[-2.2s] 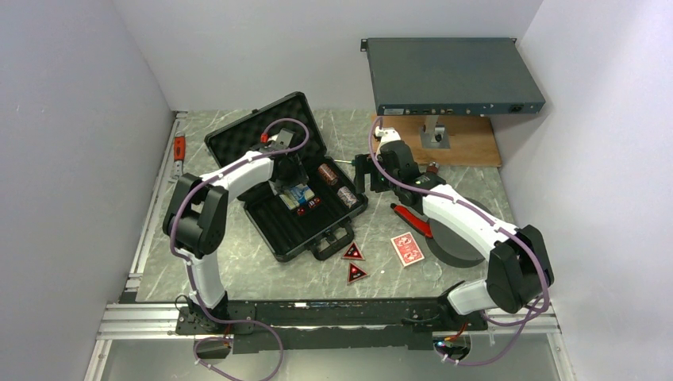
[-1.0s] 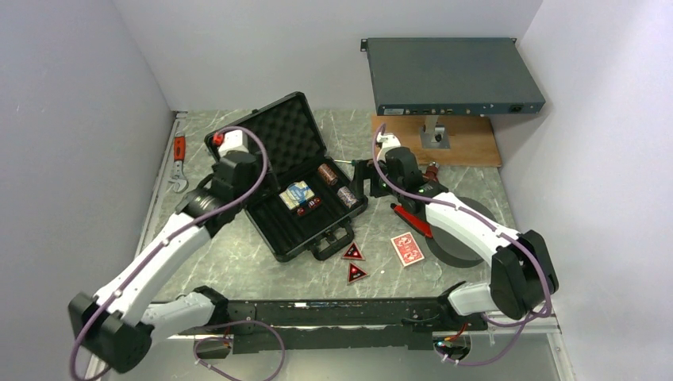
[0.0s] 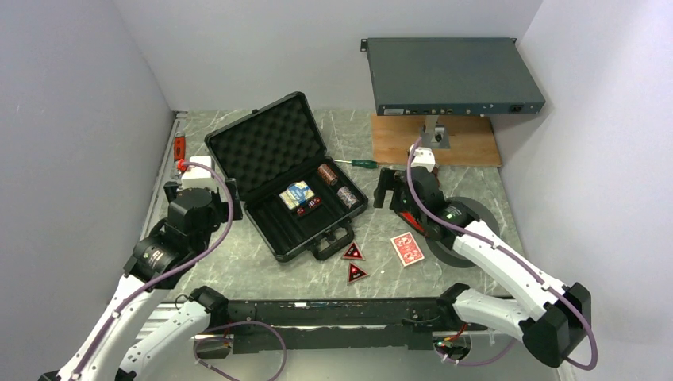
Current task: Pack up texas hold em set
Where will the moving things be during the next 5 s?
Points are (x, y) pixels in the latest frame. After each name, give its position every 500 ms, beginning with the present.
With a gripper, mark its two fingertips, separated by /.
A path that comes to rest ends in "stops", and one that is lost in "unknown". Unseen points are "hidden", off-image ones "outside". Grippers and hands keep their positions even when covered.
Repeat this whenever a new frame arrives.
red card deck: (407, 248) (407, 248) (406, 249) (403, 249) (400, 248) (397, 247) (390, 244) (386, 242) (387, 240) (383, 226) (368, 201)
robot's right gripper: (376, 192)/(407, 195) (384, 224)/(415, 228) (390, 236)/(420, 243) (387, 243)/(416, 251) (384, 244)/(411, 251) (385, 246)/(409, 250) (379, 243)/(401, 247) (372, 238)/(398, 243) (376, 240)/(397, 243) (372, 222)/(394, 224) (360, 189)/(381, 195)

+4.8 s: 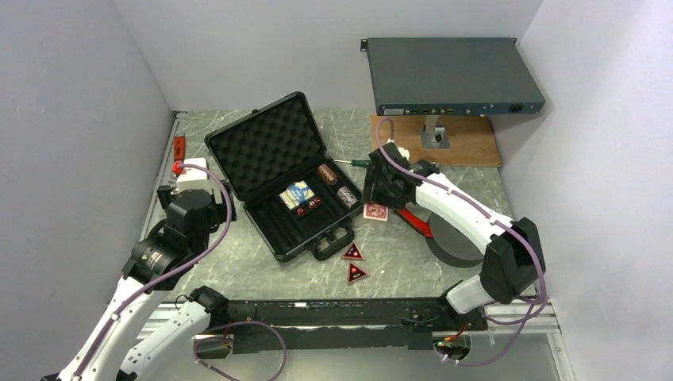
red card deck: (377, 206) (346, 188) (324, 193) (311, 200) (306, 206) (304, 212) (310, 218) stops
robot's right gripper: (366, 201)/(387, 206) (337, 173)/(356, 183) (315, 186)/(333, 199) (302, 192)/(319, 207) (299, 199)/(314, 215) (299, 204)/(313, 220) (306, 211)/(319, 227) (311, 208)/(324, 224) stops

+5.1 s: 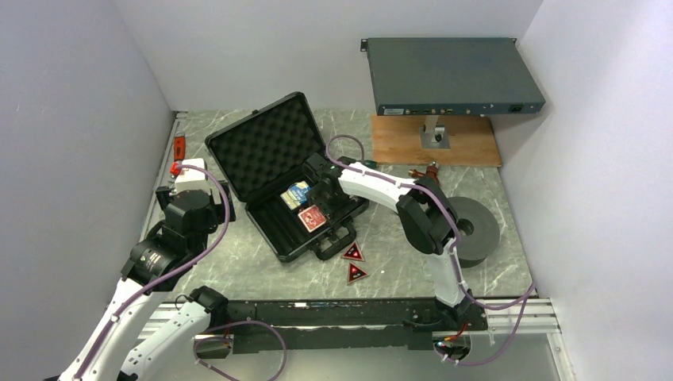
robot's right gripper: (314, 207)/(329, 224) (318, 196)/(337, 218) (331, 201)/(357, 209) (322, 198)/(350, 194) (310, 201)/(314, 200) (298, 201)/(302, 199) (299, 207)/(302, 206) (302, 208)/(305, 207) stops

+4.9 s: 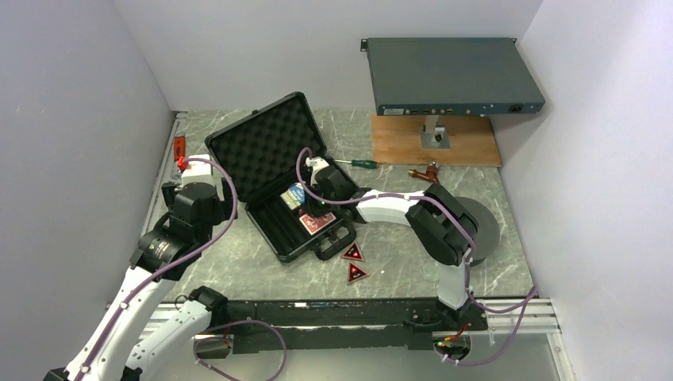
robot's right gripper: (304, 212)/(307, 210) (304, 213)/(309, 210) (309, 214)/(322, 207) (340, 210)/(359, 205) (379, 220)/(409, 224) (400, 238)/(429, 249) (412, 247)/(439, 265) (421, 250)/(443, 274) (425, 256)/(444, 281) (425, 257)/(441, 275) (425, 260)/(439, 274)

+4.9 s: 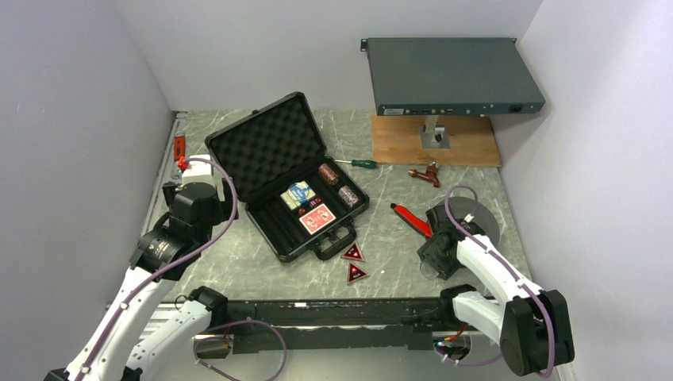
clear round dealer button: (429, 268) (414, 248) (389, 239) (385, 242) (385, 243) (385, 243) (384, 243) (380, 232) (370, 223) (347, 219) (325, 216)
robot's right gripper: (425, 260)/(439, 274) (407, 243)/(422, 253) (382, 234)/(398, 239) (377, 238)/(395, 241) (376, 241)/(394, 242) (373, 241)/(397, 242) (376, 244)/(394, 244) (375, 242)/(393, 241) (364, 221)/(382, 218) (345, 199)/(362, 195) (313, 203)/(329, 197)

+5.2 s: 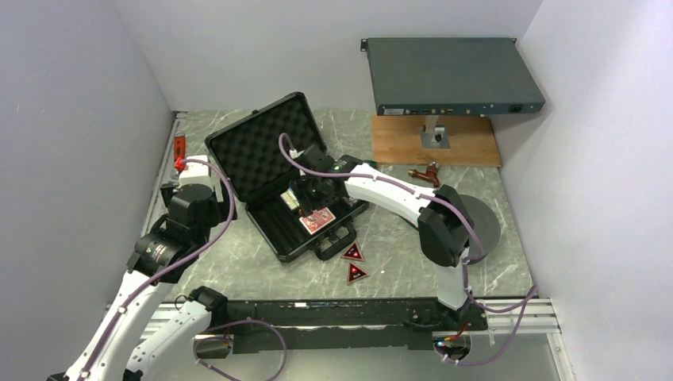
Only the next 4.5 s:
robot's right gripper: (305, 214)/(321, 207) (306, 217)/(322, 209) (310, 223)/(325, 215) (312, 224)/(327, 216) (312, 225)/(327, 217) (312, 225)/(327, 216) (310, 231)/(335, 216) (307, 222)/(333, 207) (326, 226)/(355, 213) (340, 235)/(370, 225)

